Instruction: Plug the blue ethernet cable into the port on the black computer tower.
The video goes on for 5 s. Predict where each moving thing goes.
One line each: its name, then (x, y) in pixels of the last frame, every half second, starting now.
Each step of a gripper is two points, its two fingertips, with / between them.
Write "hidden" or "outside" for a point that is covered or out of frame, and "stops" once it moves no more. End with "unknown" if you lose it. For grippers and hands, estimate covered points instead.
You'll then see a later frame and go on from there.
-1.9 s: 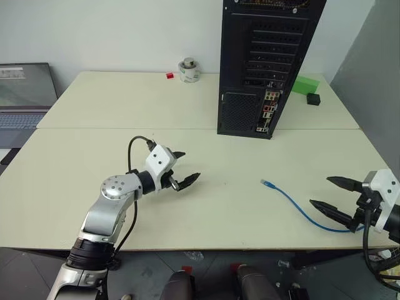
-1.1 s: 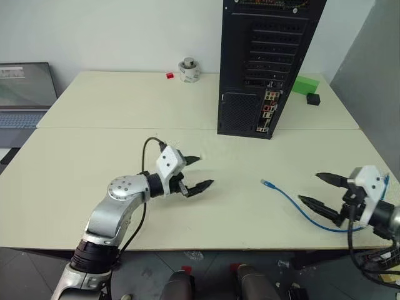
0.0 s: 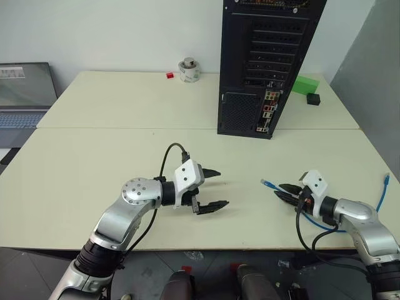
blue ethernet cable: (329, 210) (325, 204) (316, 203) (306, 202) (300, 202) (299, 203) (299, 200) (298, 197) (298, 197) (298, 197) (304, 179)
left gripper: (221, 174)/(229, 202) (222, 175)/(229, 202) (225, 182)/(229, 201) (228, 188)/(229, 200) (230, 192)/(230, 198) (232, 190)/(231, 196) (233, 181)/(231, 188) (232, 177)/(230, 183) (231, 175)/(229, 182) (231, 171)/(231, 186) (218, 147)/(228, 165)
right gripper: (279, 185)/(274, 191) (266, 187)/(266, 191) (256, 190)/(256, 193) (246, 193)/(246, 196) (242, 190)/(242, 197) (250, 172)/(247, 196) (241, 175)/(235, 194) (234, 177)/(230, 186) (231, 178)/(230, 181) (233, 176)/(233, 180) (253, 138)/(252, 141)

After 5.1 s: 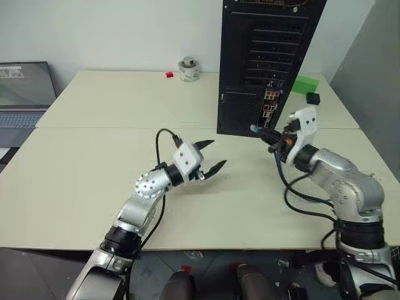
blue ethernet cable: (305, 175) (308, 166) (307, 165) (306, 164) (306, 164) (305, 163) (304, 163) (301, 162) (294, 159) (294, 159) (298, 160)
left gripper: (215, 141)/(227, 160) (218, 129)/(233, 143) (217, 125)/(231, 139) (215, 121)/(230, 136) (214, 121)/(229, 136) (213, 122)/(228, 137) (213, 124)/(228, 138) (212, 123)/(227, 138) (211, 123)/(226, 137) (207, 123)/(222, 137) (201, 125)/(216, 138)
right gripper: (258, 129)/(256, 132) (267, 117)/(264, 119) (267, 115)/(265, 117) (268, 113)/(266, 114) (270, 113)/(267, 114) (267, 112)/(265, 114) (267, 111)/(264, 113) (263, 110)/(261, 111) (258, 109)/(256, 110) (261, 110)/(252, 111) (274, 113)/(249, 114)

